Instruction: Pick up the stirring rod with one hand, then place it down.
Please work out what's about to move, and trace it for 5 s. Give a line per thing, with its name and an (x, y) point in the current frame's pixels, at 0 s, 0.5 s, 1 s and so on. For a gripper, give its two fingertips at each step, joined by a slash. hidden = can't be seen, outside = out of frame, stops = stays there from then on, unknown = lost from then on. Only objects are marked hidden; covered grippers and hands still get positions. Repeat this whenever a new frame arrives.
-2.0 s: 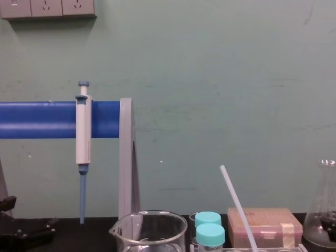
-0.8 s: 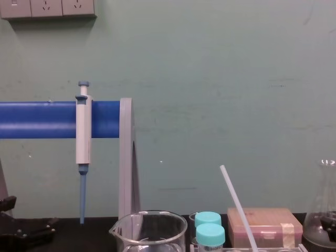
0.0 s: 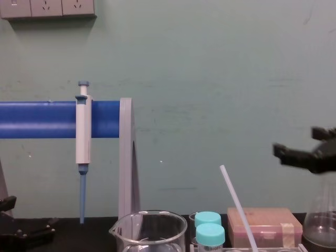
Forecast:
translucent white stirring rod: (250, 238) (250, 238) (250, 238) (250, 238) (250, 238) (250, 238) (251, 235) (252, 226) (257, 197) (279, 127) (289, 112)
right black gripper: (275, 150)/(313, 133) (229, 158)/(262, 151) (215, 198)/(246, 187) (213, 195)/(244, 186) (212, 196)/(243, 187) (216, 194)/(238, 188) (222, 189)/(235, 185) (228, 180)/(237, 177) (240, 151)/(250, 149) (268, 84)/(279, 82) (279, 70)/(291, 68)

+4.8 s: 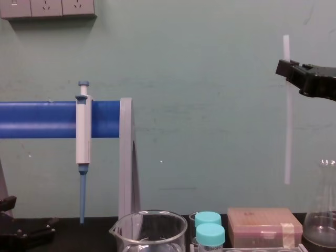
translucent white stirring rod: (289, 110) (290, 117) (290, 118) (290, 119) (290, 121) (289, 122) (282, 132) (268, 170) (261, 191) (255, 211) (255, 228)
right black gripper: (279, 67)/(290, 66) (280, 74)/(291, 72) (280, 75)/(291, 73) (279, 76)/(291, 74) (279, 78)/(290, 76) (278, 79)/(289, 78) (270, 88)/(282, 87) (256, 124)/(266, 123) (248, 144)/(257, 142) (241, 164)/(250, 162) (239, 181)/(248, 178)

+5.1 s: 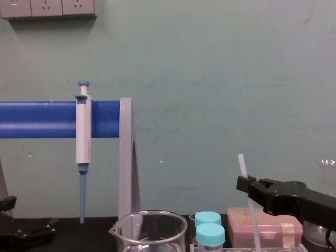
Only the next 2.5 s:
translucent white stirring rod: (256, 230) (252, 228) (250, 236) stops
right black gripper: (239, 183)/(248, 181) (236, 182)/(245, 178) (228, 182)/(249, 176) (238, 169)/(269, 161) (321, 201)/(335, 205) (324, 209)/(335, 214)

